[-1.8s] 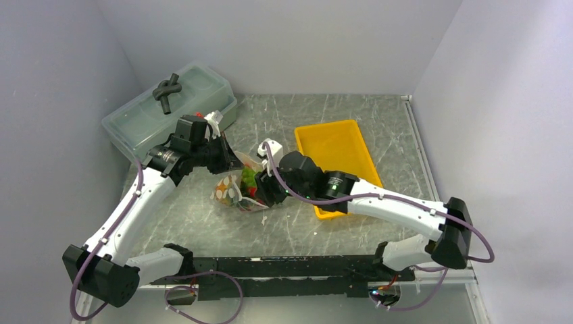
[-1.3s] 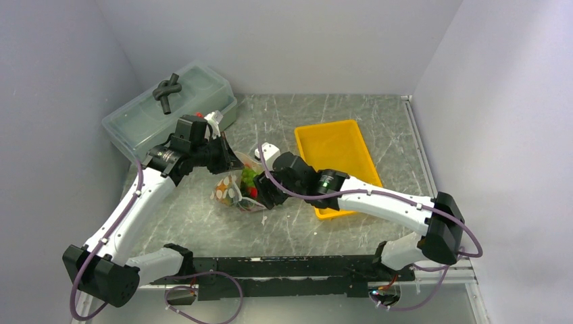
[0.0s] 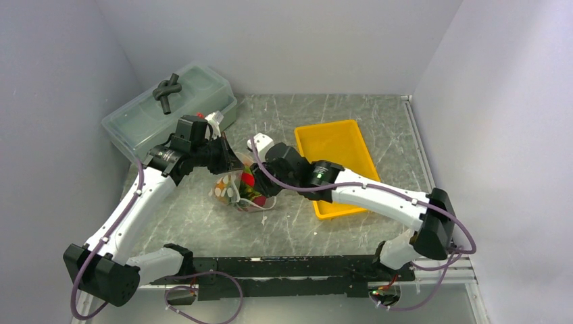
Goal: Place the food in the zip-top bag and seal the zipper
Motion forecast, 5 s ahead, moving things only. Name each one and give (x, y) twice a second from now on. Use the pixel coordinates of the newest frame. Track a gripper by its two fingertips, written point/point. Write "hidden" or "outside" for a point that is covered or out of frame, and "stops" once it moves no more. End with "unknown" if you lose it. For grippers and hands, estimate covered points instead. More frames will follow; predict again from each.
clear dotted zip-top bag of food: (242, 185) (243, 186) (243, 186) (244, 186) (244, 186) (246, 187) (251, 191) (256, 200) (258, 210) (257, 219) (257, 223)
robot's left gripper: (244, 166)/(244, 166) (245, 167)/(245, 167) (244, 167)/(244, 167) (244, 167)/(244, 167) (244, 167)/(244, 167) (245, 169)/(245, 169) (251, 173)/(251, 173) (254, 180)/(254, 180) (254, 190)/(254, 190) (254, 199)/(254, 199) (254, 203)/(254, 203)
robot's right gripper: (256, 187)/(261, 182) (249, 183)/(254, 180) (246, 185)/(254, 180) (248, 177)/(264, 167) (266, 178)/(283, 164) (283, 188)/(294, 167) (288, 195)/(295, 171) (297, 210)/(300, 182) (296, 217)/(296, 187) (280, 216)/(276, 189) (275, 209)/(274, 207)

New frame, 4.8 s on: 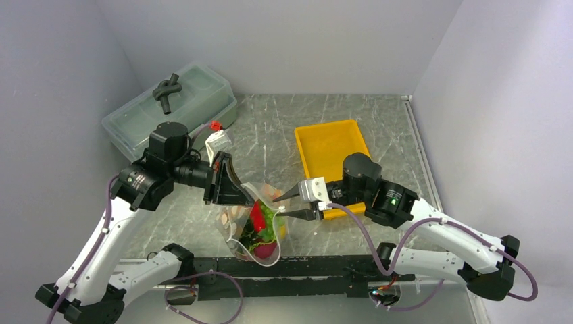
clear dotted zip-top bag of food: (255, 223) (261, 222) (273, 214) (285, 219) (278, 219) (276, 221) (274, 223) (275, 220) (273, 223) (268, 227) (267, 227)
robot's left gripper: (254, 202)/(254, 202) (254, 200)/(254, 202) (250, 187)/(255, 193) (243, 172)/(255, 182) (256, 171)/(260, 192) (262, 170)/(264, 191) (268, 177)/(268, 195) (273, 196)/(271, 212) (273, 203)/(273, 203) (271, 206)/(271, 206) (270, 209)/(270, 209)
robot's right gripper: (276, 213)/(273, 201) (278, 207)/(278, 205) (286, 195)/(286, 193) (286, 199)/(286, 197) (281, 199)/(281, 197) (272, 195)/(273, 193) (272, 196)/(273, 195) (275, 191)/(275, 190) (280, 196)/(280, 195) (284, 204)/(285, 193) (289, 212)/(289, 191)

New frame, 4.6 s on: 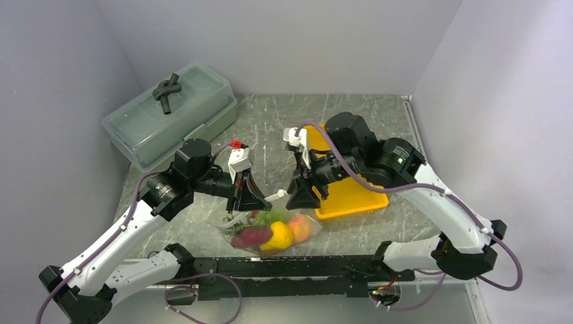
clear dotted zip-top bag of food: (267, 227) (267, 227) (267, 228) (267, 229) (268, 230) (272, 230) (277, 227) stops
robot's left gripper: (271, 207)/(271, 207) (270, 209)/(270, 209) (269, 210)/(269, 210) (269, 210)/(269, 210) (269, 210)/(269, 210) (270, 202)/(269, 210) (273, 187)/(273, 207) (276, 182)/(277, 197) (277, 183)/(278, 195) (278, 190)/(278, 190) (278, 189)/(278, 189)
robot's right gripper: (286, 206)/(288, 192) (287, 211)/(287, 190) (279, 208)/(279, 191) (278, 208)/(278, 199) (277, 205)/(277, 205) (278, 206)/(278, 206) (277, 208)/(277, 207) (275, 208)/(275, 208) (275, 207)/(275, 206) (275, 205)/(276, 204) (277, 202)/(277, 201)

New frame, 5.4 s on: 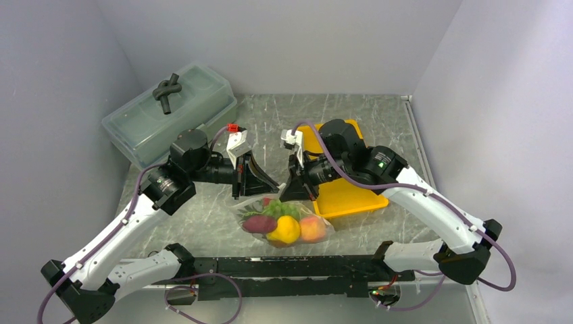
clear dotted zip-top bag of food: (282, 219) (288, 214) (296, 206) (302, 197) (305, 188) (308, 180) (309, 175) (311, 170) (308, 178) (305, 187) (302, 195)
robot's left gripper: (278, 189)/(278, 189) (276, 188)/(276, 188) (271, 191)/(271, 191) (263, 192)/(263, 192) (255, 195)/(255, 195) (250, 196)/(250, 196) (248, 191)/(249, 195) (239, 176)/(250, 192) (239, 163)/(257, 185) (257, 161)/(269, 186) (275, 165)/(281, 190)
robot's right gripper: (280, 198)/(280, 198) (290, 189)/(290, 189) (300, 180)/(300, 180) (306, 166)/(307, 166) (316, 154)/(316, 154) (325, 142)/(325, 142) (326, 142)/(326, 141) (318, 143)/(318, 143) (312, 155)/(312, 155) (306, 170)/(306, 170) (299, 172)/(299, 172)

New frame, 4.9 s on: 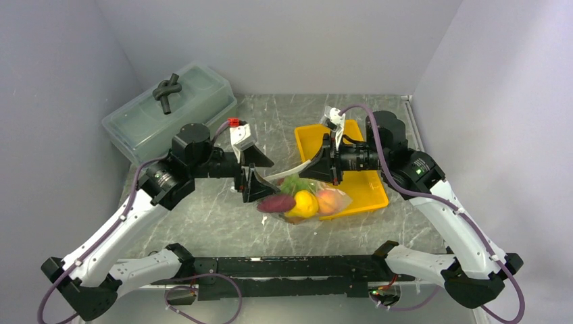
clear dotted zip-top bag of food: (303, 195) (297, 195) (289, 190) (276, 178) (263, 167) (258, 159) (259, 154) (268, 155) (269, 162) (264, 171) (259, 177)
robot's left gripper: (273, 165)/(280, 190) (281, 169)/(284, 189) (284, 181)/(284, 181) (279, 177)/(279, 177) (265, 155)/(265, 155) (255, 140)/(255, 140) (254, 125)/(254, 125) (273, 138)/(273, 138) (275, 159)/(275, 159) (269, 180)/(270, 181) (264, 188)/(271, 192)
robot's right gripper: (299, 173)/(299, 173) (295, 170)/(295, 170) (294, 169)/(294, 169) (297, 169)/(302, 159) (314, 168)/(325, 154) (319, 175)/(332, 160) (321, 178)/(333, 162) (325, 181)/(338, 165) (325, 182)/(338, 165) (324, 180)/(339, 165) (318, 176)/(334, 164)

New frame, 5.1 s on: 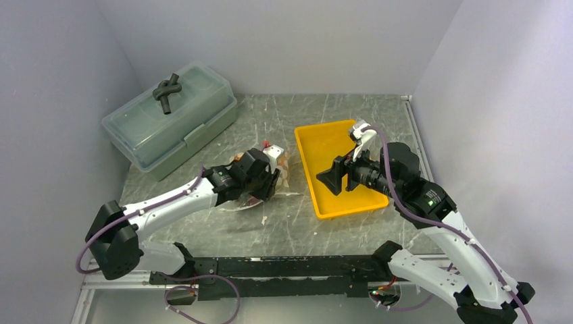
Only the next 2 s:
robot's left gripper: (265, 188)/(274, 193) (259, 172)/(282, 185) (238, 166)/(264, 178) (203, 162)/(231, 164) (199, 168)/(226, 169)
robot's right gripper: (317, 175)/(333, 162) (315, 172)/(332, 162) (323, 172)/(344, 166) (342, 166)/(366, 164) (343, 167)/(366, 167)

